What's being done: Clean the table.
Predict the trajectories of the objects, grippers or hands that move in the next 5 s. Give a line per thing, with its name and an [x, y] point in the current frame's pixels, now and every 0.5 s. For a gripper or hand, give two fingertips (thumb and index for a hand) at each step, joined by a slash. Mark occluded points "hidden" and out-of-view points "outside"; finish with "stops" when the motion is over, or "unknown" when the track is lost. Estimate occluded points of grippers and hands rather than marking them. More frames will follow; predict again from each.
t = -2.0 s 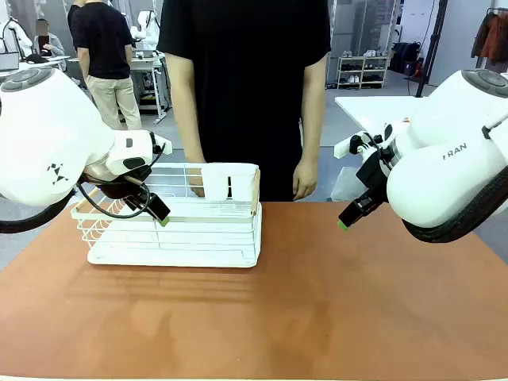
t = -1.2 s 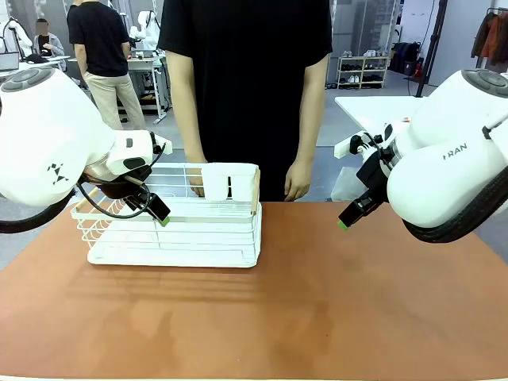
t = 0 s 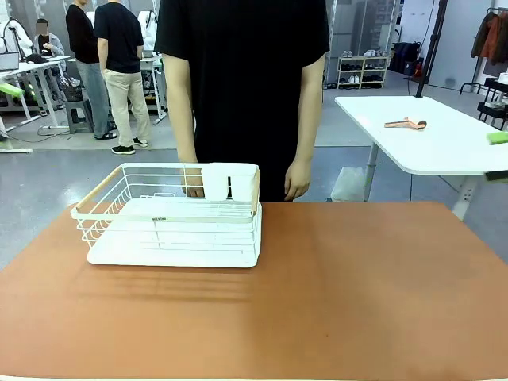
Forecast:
lint roller with peach handle: [407, 123] [407, 123] [407, 123] [407, 123] [407, 123] [410, 111] [414, 91] [358, 96] [261, 117] [229, 119] [172, 126]
hand on the left: [205, 190]/[200, 198] [199, 190]/[194, 197] [194, 190]/[190, 198] [220, 188]/[215, 197] [272, 179]/[267, 187] [290, 174]/[284, 182] [284, 173]/[279, 180] [274, 154]/[270, 162] [262, 123]/[259, 135] [235, 114]/[234, 127] [170, 121]/[156, 134]
hand on the right: [286, 193]/[287, 200] [283, 192]/[284, 199] [279, 183]/[279, 191] [310, 164]/[313, 172] [362, 130]/[372, 132] [391, 109]/[401, 110] [405, 97]/[411, 101] [361, 98]/[364, 104] [276, 108]/[279, 115] [235, 100]/[234, 112] [289, 158]/[290, 167]
robot's left gripper: [17, 97]/[6, 142] outside outside outside stops
robot's right gripper: [484, 176]/[490, 140] outside stops

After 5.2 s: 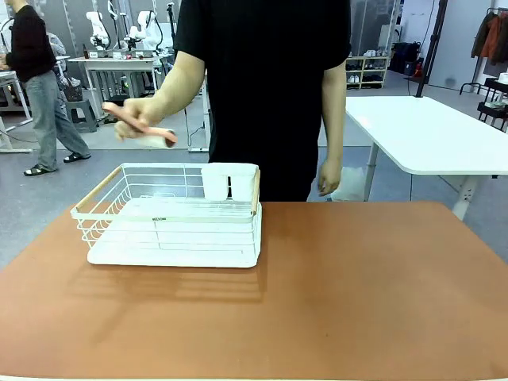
lint roller with peach handle: [145, 130] [121, 135] [123, 139] [115, 145] [110, 145] [104, 145] [101, 145] [101, 147] stops
hand on the left: [141, 125]/[121, 137] [119, 129]/[104, 145] [121, 133]/[104, 147] [112, 138]/[96, 153] [107, 139]/[90, 155] [103, 138]/[85, 154] [100, 139]/[83, 154] [100, 141]/[84, 156] stops
hand on the right: [320, 189]/[321, 195] [329, 185]/[330, 191] [322, 191]/[323, 198] [305, 193]/[306, 199] stops
robot's left gripper: outside outside outside outside outside [9, 92]/outside [46, 99]/[30, 141] [68, 108]/[53, 150] [78, 121]/[64, 162] [81, 122]/[70, 161] [87, 130]/[82, 151]

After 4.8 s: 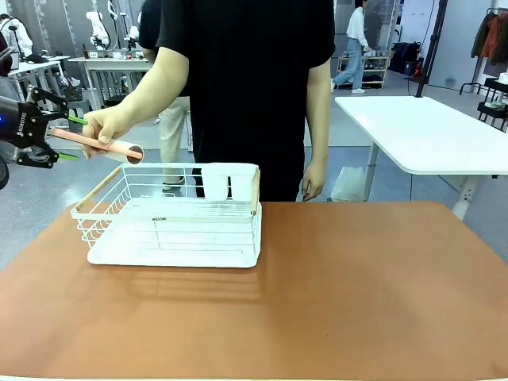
white wire dish rack: [172, 216] [172, 216] [172, 216] [172, 216] [172, 216] [172, 216] [171, 214] [221, 188] [288, 156] [328, 138] [310, 136]
hand on the left: [104, 141]/[87, 157] [103, 142]/[87, 158] [103, 142]/[86, 158] [93, 145]/[83, 165] [90, 169]/[96, 182] [115, 190]/[106, 200] [121, 197]/[111, 213] [167, 172]/[155, 183] [226, 146]/[209, 162] [262, 132]/[247, 153] [247, 129]/[235, 147]
hand on the right: [303, 194]/[304, 201] [304, 194]/[304, 201] [304, 194]/[304, 201] [302, 194]/[302, 201] [297, 194]/[298, 201] [276, 188]/[277, 200] [256, 191]/[264, 218] [296, 174]/[307, 193] [341, 155]/[355, 164] [366, 144]/[381, 151] [350, 137]/[363, 146]
robot's left gripper: [85, 127]/[78, 155] [87, 137]/[85, 146] [86, 137]/[84, 146] [86, 137]/[84, 146] [86, 138]/[84, 146] [86, 138]/[84, 146] [86, 138]/[84, 146] [86, 138]/[84, 146] [86, 138]/[84, 146] [86, 138]/[84, 146] [89, 145]/[86, 153]

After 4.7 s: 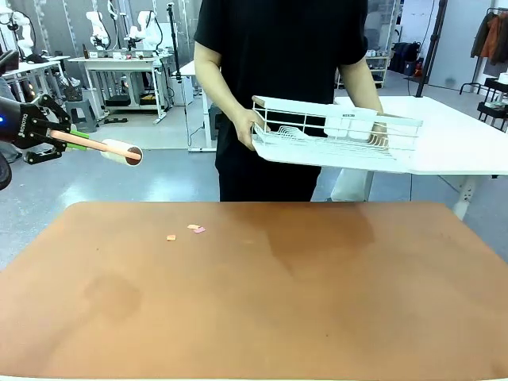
white wire dish rack: [335, 136] [293, 136] [252, 136] [239, 137] [246, 136] stops
lint roller with peach handle: [105, 148] [104, 156] [104, 164] [104, 169] [122, 189] [135, 210] [137, 223] [139, 222] [148, 215] [144, 214] [148, 215]
hand on the left: [268, 130]/[256, 150] [232, 128]/[221, 145] [196, 126]/[186, 141] [186, 128]/[177, 141] [193, 127]/[184, 140] stops
hand on the right: [370, 141]/[384, 149] [336, 135]/[348, 145] [302, 128]/[313, 140] [294, 127]/[303, 140] [301, 127]/[310, 140] stops
robot's left gripper: [86, 138]/[84, 146] [90, 149]/[85, 157] [90, 149]/[85, 157] [90, 153]/[85, 161] [118, 160]/[112, 164] [125, 205]/[120, 206] [127, 206]/[122, 207] [130, 205]/[125, 206] [141, 198]/[136, 200] stops

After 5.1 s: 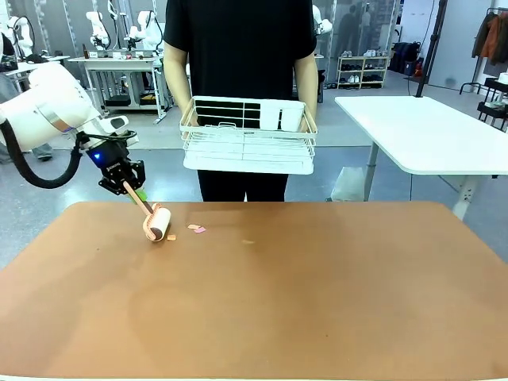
white wire dish rack: [248, 137] [249, 137] [250, 137] [250, 138] [251, 138] [252, 136] [254, 136] [255, 138] [255, 139] [257, 143] [255, 154]
lint roller with peach handle: [151, 215] [176, 216] [235, 217] [239, 217] [214, 199] [112, 175] [72, 169] [68, 168] stops
hand on the left: [197, 126]/[187, 140] [198, 127]/[189, 141] [198, 128]/[189, 141] [198, 128]/[189, 141] [200, 129]/[190, 142] [199, 129]/[190, 141] [201, 130]/[192, 143] [201, 131]/[192, 143] [201, 131]/[193, 144] [203, 133]/[194, 146] [198, 140]/[190, 154]
hand on the right: [302, 129]/[311, 141] [302, 131]/[312, 142] [302, 132]/[312, 143] [302, 133]/[312, 144] [303, 132]/[313, 144] [304, 129]/[314, 141] [307, 130]/[316, 142] [308, 131]/[317, 143] [309, 132]/[318, 144] [311, 137]/[320, 148] [313, 150]/[322, 161]
robot's left gripper: [143, 200]/[138, 203] [169, 203]/[163, 205] [225, 206]/[220, 209] [230, 205]/[225, 207] [215, 185]/[209, 188] [121, 156]/[113, 156] [64, 149]/[55, 148] stops

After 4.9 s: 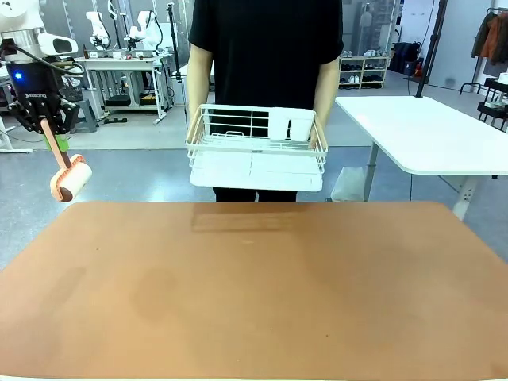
white wire dish rack: [257, 148] [249, 179] [241, 209] [237, 221] stops
lint roller with peach handle: [67, 168] [67, 168] [67, 168] [68, 168] [77, 167] [98, 157] [102, 157] [110, 174] [111, 199] [111, 214] [111, 218]
hand on the left: [202, 136]/[194, 149] [185, 159]/[174, 171] [169, 181]/[154, 194] [174, 187]/[164, 197] [202, 182]/[197, 190] [214, 183]/[210, 191] [202, 183]/[198, 190] [202, 185]/[198, 193] stops
hand on the right: [312, 146]/[321, 156] [317, 167]/[325, 180] [322, 188]/[330, 203] [325, 191]/[328, 200] [317, 184]/[319, 191] [312, 184]/[315, 192] [299, 182]/[302, 190] [283, 183]/[285, 191] stops
robot's left gripper: [63, 149]/[55, 149] [63, 149]/[55, 149] [63, 149]/[55, 149] [63, 149]/[55, 149] [71, 150]/[62, 151] [94, 137]/[87, 141] [95, 137]/[91, 142] [104, 160]/[101, 165] [101, 189]/[98, 195] [103, 202]/[100, 208] [103, 195]/[91, 219]

